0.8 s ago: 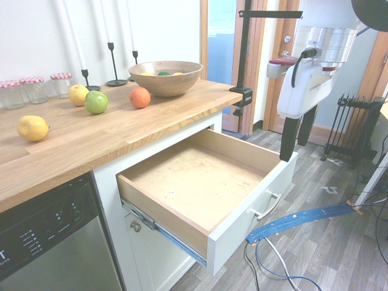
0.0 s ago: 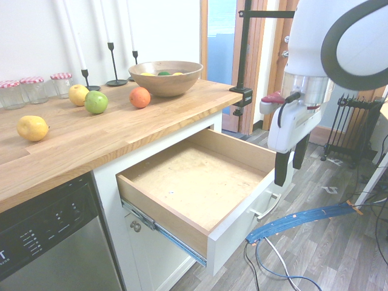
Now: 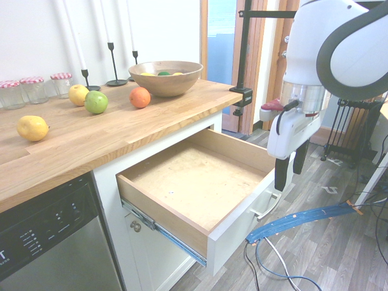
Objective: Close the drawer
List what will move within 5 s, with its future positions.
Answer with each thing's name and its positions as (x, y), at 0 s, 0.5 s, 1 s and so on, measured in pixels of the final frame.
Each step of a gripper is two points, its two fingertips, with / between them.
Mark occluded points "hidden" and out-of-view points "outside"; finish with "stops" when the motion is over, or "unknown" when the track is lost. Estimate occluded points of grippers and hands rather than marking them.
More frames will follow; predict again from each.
white wooden drawer: (204, 187) (204, 187) (204, 187) (204, 187) (204, 187) (204, 187) (202, 186) (189, 180) (171, 171) (158, 164) (150, 160)
gripper: (295, 167)/(280, 182) (298, 191)/(284, 206) (299, 210)/(286, 226) (294, 214)/(282, 230) (289, 214)/(281, 226) (286, 215)/(281, 221) (276, 215)/(276, 216) (259, 204)/(259, 204) (237, 187)/(237, 187) (218, 179)/(218, 179) (205, 169)/(205, 169)

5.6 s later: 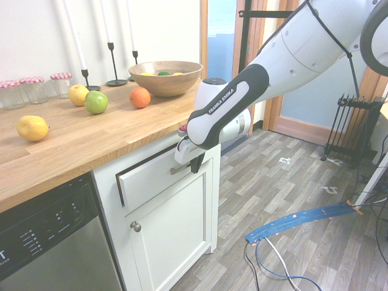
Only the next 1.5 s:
gripper: (195, 169)/(195, 169) (190, 160)/(190, 160) (208, 178)/(208, 178) (223, 174)/(223, 174)

